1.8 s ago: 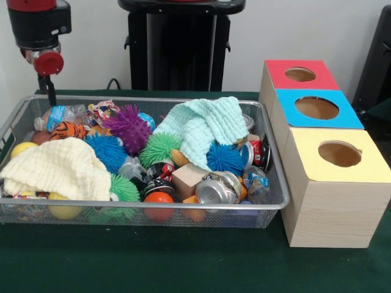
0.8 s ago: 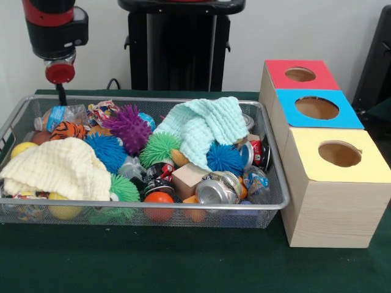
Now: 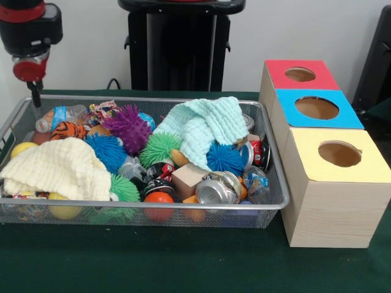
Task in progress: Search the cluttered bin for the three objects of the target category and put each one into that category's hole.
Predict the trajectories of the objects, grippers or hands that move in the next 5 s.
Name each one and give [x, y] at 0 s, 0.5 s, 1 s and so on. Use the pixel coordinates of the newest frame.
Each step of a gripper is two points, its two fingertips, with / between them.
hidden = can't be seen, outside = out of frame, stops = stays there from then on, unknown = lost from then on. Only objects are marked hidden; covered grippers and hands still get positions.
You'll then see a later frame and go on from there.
crushed plastic bottle with blue label: [64, 118] [64, 118] [64, 118] [64, 118] [64, 118] [64, 118] [64, 118] [64, 118] [64, 118] [57, 112] [37, 113]
gripper: [36, 92]/[36, 79] [35, 58]/[36, 45] [11, 57]/[13, 43] outside [11, 101]/[8, 89] [27, 117]/[23, 106] [45, 119]/[40, 108] [81, 112]/[73, 102] [104, 114]/[93, 105] [82, 120]/[72, 111] [42, 89]/[36, 79]

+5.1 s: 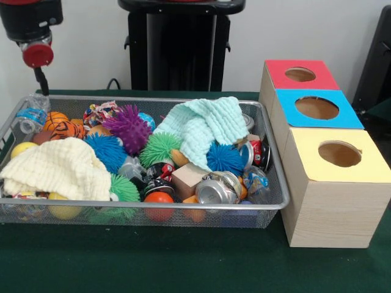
gripper: [41, 87]/[36, 77] [38, 71]/[32, 61] [42, 75]/[34, 65] [45, 96]/[32, 88] [53, 110]/[38, 105] [65, 120]/[50, 117] [78, 127]/[62, 126] [79, 123]/[61, 122] [82, 110]/[62, 108] [64, 108]/[44, 105] [24, 109]/[7, 105]

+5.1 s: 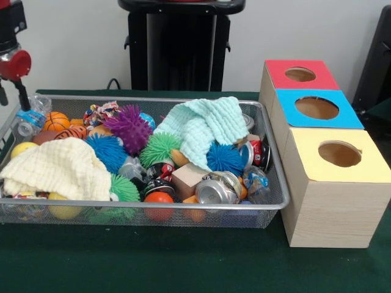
crushed plastic bottle with blue label: [32, 115] [32, 115] [33, 115] [32, 115] [32, 115] [35, 113] [39, 111] [40, 108] [39, 111] [35, 118] [33, 125]
gripper: [20, 109]/[2, 105] [21, 117]/[3, 114] [38, 118]/[20, 116] [34, 107]/[16, 105] [27, 106]/[9, 104] [30, 107]/[12, 104] [40, 107]/[21, 105] [40, 101]/[23, 98] [39, 109]/[22, 107] [45, 122]/[27, 120] [44, 134]/[27, 132]

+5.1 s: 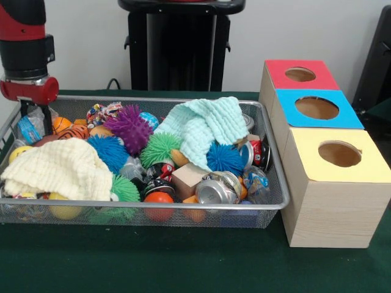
crushed plastic bottle with blue label: [33, 126] [32, 126] [32, 126] [32, 119] [36, 118] [33, 109] [26, 97] [20, 87] [31, 86] [46, 78] [55, 69]
gripper: [43, 134]/[28, 132] [41, 135]/[26, 133] [40, 134]/[25, 132] [36, 125]/[24, 123] [41, 126]/[29, 123] [38, 115]/[27, 112] [29, 100]/[17, 97] [23, 94]/[11, 90] [35, 94]/[23, 90] [49, 85]/[36, 81] [60, 76]/[47, 71]

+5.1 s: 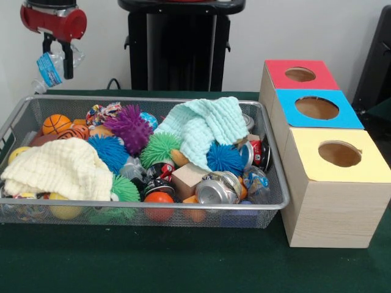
crushed plastic bottle with blue label: [57, 68] [69, 64] [105, 61] [134, 61] [137, 64] [149, 64] [154, 62] [154, 58] [161, 57] [176, 58] [209, 61]
gripper: [61, 75]/[48, 70] [66, 70]/[54, 66] [112, 67]/[98, 62] [139, 68]/[126, 63] [138, 71]/[126, 65] [153, 71]/[140, 65] [159, 69]/[146, 63] [154, 65]/[142, 59] [162, 62]/[149, 56] [181, 65]/[168, 59] [214, 67]/[201, 59]

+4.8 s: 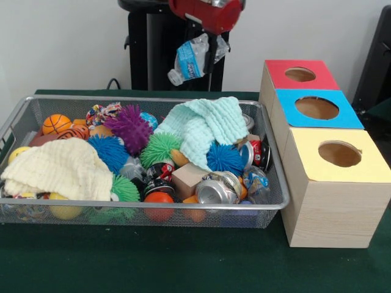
crushed plastic bottle with blue label: [197, 59] [227, 63] [238, 73] [241, 78] [259, 73] [301, 53] [345, 43] [378, 45] [355, 33] [339, 31] [349, 38]
gripper: [201, 65]/[188, 58] [231, 71]/[218, 63] [240, 79]/[228, 71] [243, 85]/[230, 76] [261, 80]/[247, 72] [304, 60]/[289, 51] [363, 50]/[347, 42] outside/[378, 45] [363, 40]/[352, 33] [330, 40]/[324, 31] [351, 49]/[345, 40]

